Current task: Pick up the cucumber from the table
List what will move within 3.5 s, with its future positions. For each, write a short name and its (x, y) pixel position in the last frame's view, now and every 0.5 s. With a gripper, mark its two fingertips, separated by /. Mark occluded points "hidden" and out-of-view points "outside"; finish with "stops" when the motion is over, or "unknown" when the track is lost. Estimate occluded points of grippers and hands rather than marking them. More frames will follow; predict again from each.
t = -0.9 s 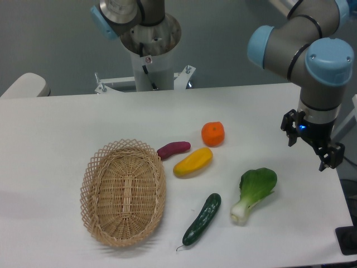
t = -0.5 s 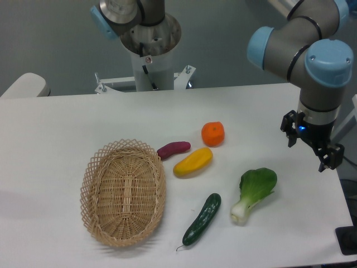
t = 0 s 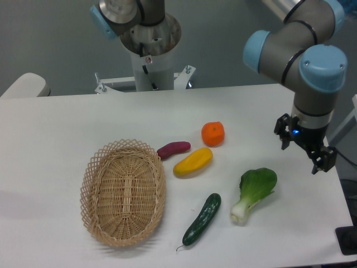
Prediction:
dark green cucumber: (202, 219) (202, 219) (202, 219) (202, 219) (202, 219) (200, 219) (202, 217) (227, 193)
gripper: (315, 170)/(287, 148) (300, 179)/(269, 162) (263, 200)/(231, 187) (226, 216)/(197, 203) (212, 221)/(186, 206) (208, 221)/(191, 210) (207, 219)/(200, 214) (233, 195)/(226, 190)

